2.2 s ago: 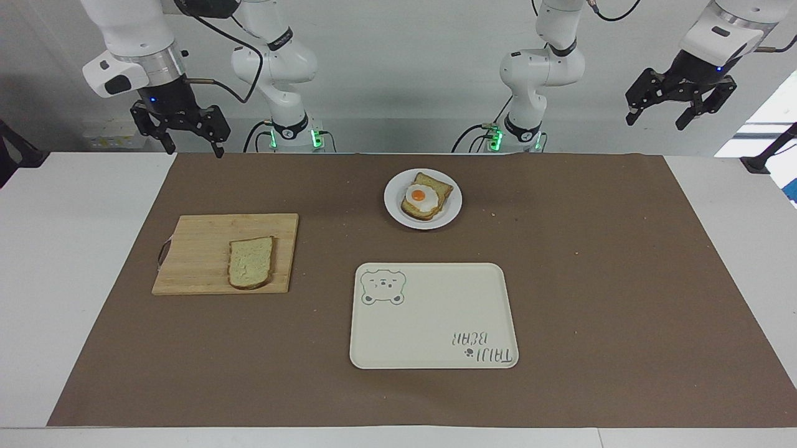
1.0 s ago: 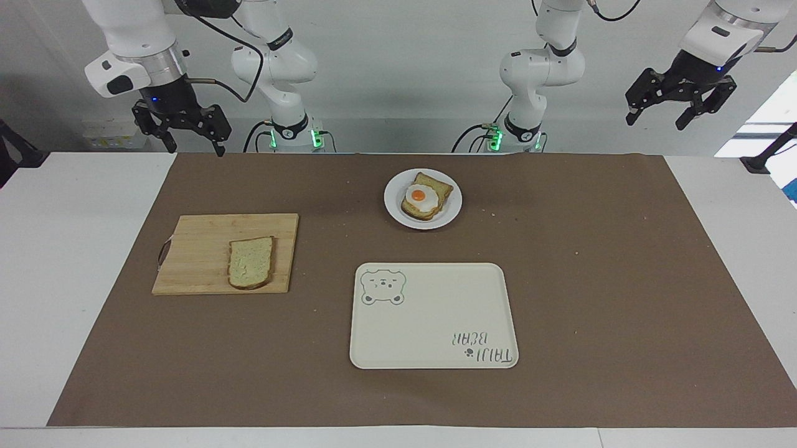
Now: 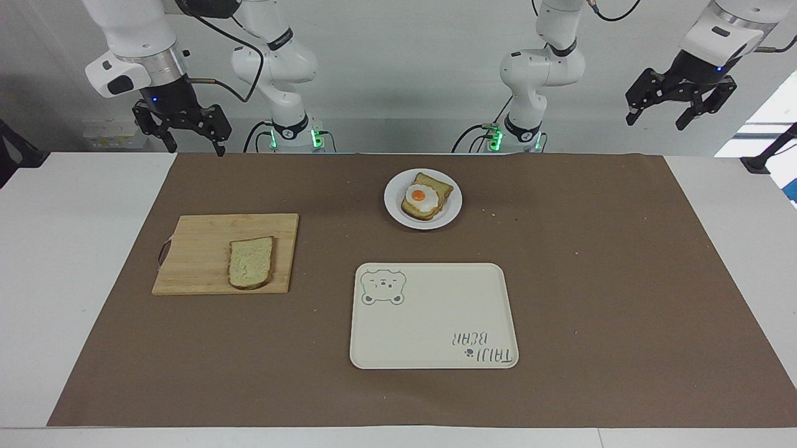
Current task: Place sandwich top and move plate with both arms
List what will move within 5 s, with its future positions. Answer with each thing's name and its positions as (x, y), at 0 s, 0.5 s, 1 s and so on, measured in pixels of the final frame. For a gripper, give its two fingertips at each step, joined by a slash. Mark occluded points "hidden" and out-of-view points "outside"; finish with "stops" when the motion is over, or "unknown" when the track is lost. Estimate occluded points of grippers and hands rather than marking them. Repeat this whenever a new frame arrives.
robot's right gripper: (174, 149)/(220, 153) (174, 149)/(220, 153) (175, 149)/(221, 153) (176, 149)/(221, 152) (176, 149)/(221, 152) (174, 149)/(219, 152) (176, 156)/(221, 158) (170, 207)/(214, 201) (189, 256)/(229, 247) (213, 270)/(247, 258) (217, 274)/(248, 263)

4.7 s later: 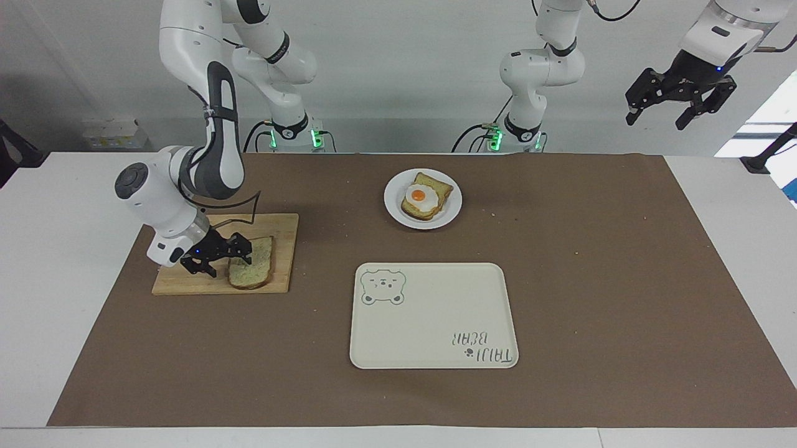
plain bread slice: (252, 263) (251, 263) (251, 263) (254, 264) (261, 253) (276, 238) (321, 235) (374, 230) (408, 217) (425, 203) (422, 203)
robot's right gripper: (215, 274)/(248, 262) (221, 273)/(245, 265) (232, 270)/(238, 269) (234, 270)/(237, 269) (233, 252)/(236, 251) (256, 240)/(259, 239) (300, 236)/(303, 235) (359, 228)/(363, 228) (389, 219)/(392, 219) (409, 204)/(412, 203) (405, 204)/(408, 203)

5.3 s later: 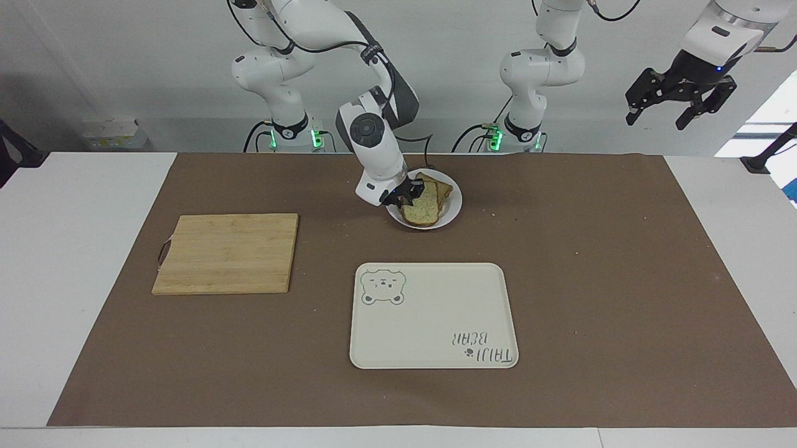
robot's left gripper: (633, 121)/(679, 124) (629, 123)/(675, 127) (606, 140)/(645, 149) (542, 192)/(567, 204) (506, 202)/(516, 214) (487, 204)/(493, 213) (457, 205)/(463, 213) (453, 208)/(459, 215) (445, 207)/(450, 212) stops
robot's right gripper: (400, 206)/(410, 204) (363, 225)/(395, 219) (315, 238)/(352, 234) (270, 227)/(310, 227) (216, 197)/(258, 200) (180, 167)/(225, 169) (181, 156)/(225, 159) (179, 153)/(224, 156) (170, 145)/(215, 147) stops

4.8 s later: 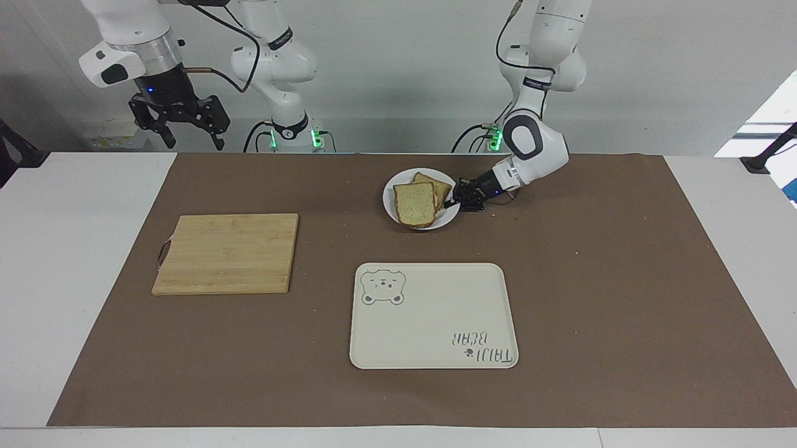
plain bread slice: (415, 204) (418, 209) (433, 236) (442, 296) (441, 325) (434, 326) stops
round white plate: (421, 199) (422, 202) (435, 227) (442, 284) (442, 313) (435, 315) stops
golden bread slice: (425, 197) (426, 200) (436, 223) (443, 278) (443, 306) (437, 308) stops
fried egg: hidden hidden hidden (438, 285) (438, 310) hidden hidden hidden hidden hidden hidden
robot's left gripper: (445, 208)/(446, 209) (448, 211)/(448, 211) (463, 235)/(463, 236) (471, 286)/(471, 286) (471, 310)/(472, 310) (460, 310)/(467, 312) (473, 305)/(493, 312) (493, 295)/(517, 306) (513, 294)/(542, 306) (553, 267)/(591, 279) (616, 198)/(665, 209)

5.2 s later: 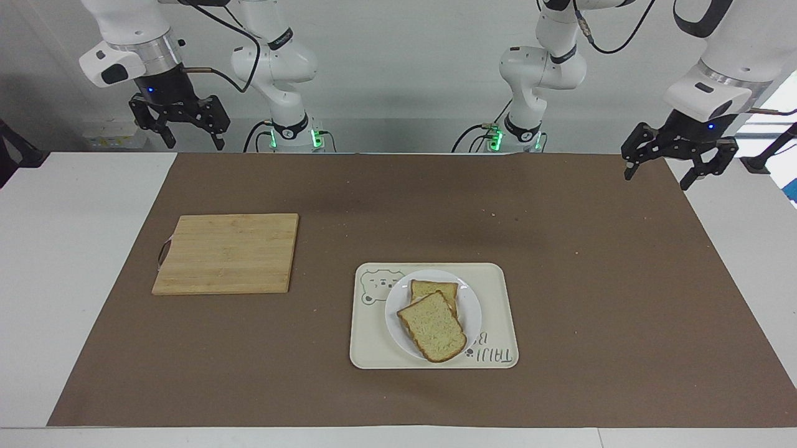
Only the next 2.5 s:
robot's left gripper: (631, 176)/(683, 184) (638, 163)/(690, 172) (647, 144)/(697, 150) (647, 135)/(696, 141) (638, 133)/(686, 139) (633, 132)/(680, 138)

